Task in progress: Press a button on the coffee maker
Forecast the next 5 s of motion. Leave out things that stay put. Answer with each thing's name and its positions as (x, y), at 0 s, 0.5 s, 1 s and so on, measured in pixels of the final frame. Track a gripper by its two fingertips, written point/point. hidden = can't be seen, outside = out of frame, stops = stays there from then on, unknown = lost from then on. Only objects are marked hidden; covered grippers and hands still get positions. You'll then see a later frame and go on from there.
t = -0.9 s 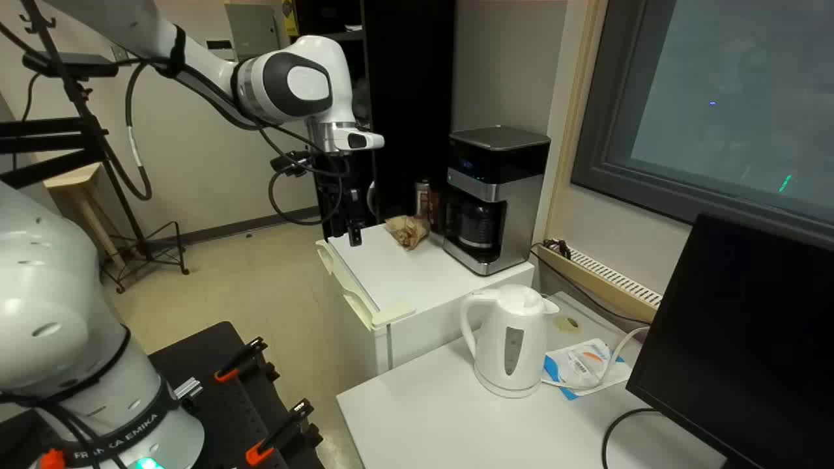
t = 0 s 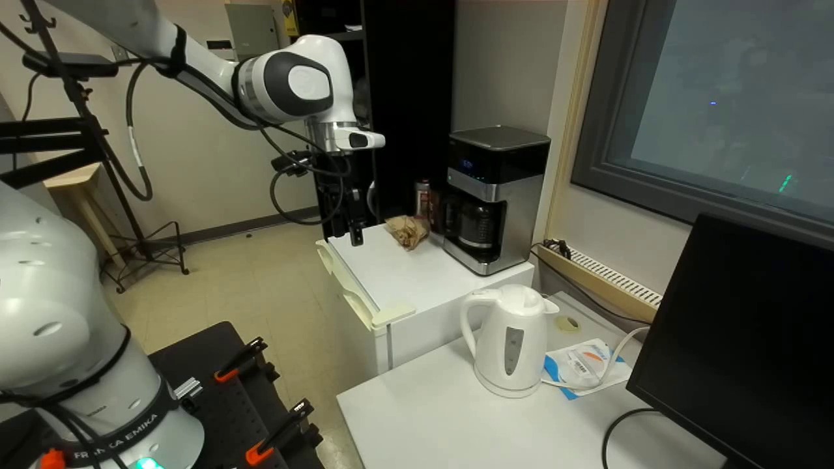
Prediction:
gripper: (360, 245)/(343, 237) (394, 238)/(367, 240) (428, 231)/(405, 240) (445, 217)/(441, 220) (459, 192)/(458, 193) (470, 186)/(469, 188) (475, 183)/(474, 184) (474, 183)/(473, 184) (444, 206)/(443, 206) (418, 216)/(418, 216) (399, 215)/(399, 215)

